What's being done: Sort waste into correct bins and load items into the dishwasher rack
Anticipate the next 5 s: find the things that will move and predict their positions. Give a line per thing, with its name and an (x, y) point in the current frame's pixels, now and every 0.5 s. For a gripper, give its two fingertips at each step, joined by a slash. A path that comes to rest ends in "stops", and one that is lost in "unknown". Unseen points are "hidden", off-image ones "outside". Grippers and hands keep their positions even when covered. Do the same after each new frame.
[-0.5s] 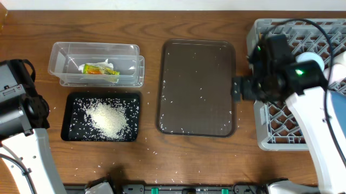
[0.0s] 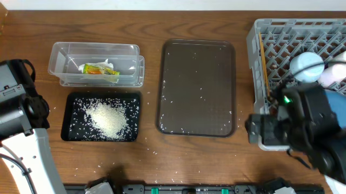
robot's left gripper: (3, 137)/(17, 106) (3, 137)/(17, 106) (3, 138)/(17, 106) (3, 138)/(17, 106) (3, 138)/(17, 106) (3, 138)/(17, 106) (3, 138)/(17, 106) (3, 138)/(17, 106) (3, 138)/(17, 106) (7, 149)/(22, 117) (60, 152)/(84, 127)
robot's right gripper: (256, 125)/(292, 127) (259, 130)/(296, 133) (257, 124)/(291, 127) (252, 122)/(280, 127) (249, 113)/(274, 117) (249, 106)/(273, 110) (255, 105)/(281, 110) (258, 105)/(284, 111) stops

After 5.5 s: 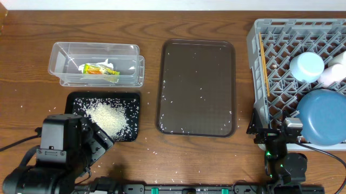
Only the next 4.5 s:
robot's left gripper: (81, 153)/(105, 133) (103, 119)/(127, 113) (115, 112)/(137, 112) (107, 108)/(130, 108) (95, 109)/(118, 106) (94, 112)/(117, 108) stops

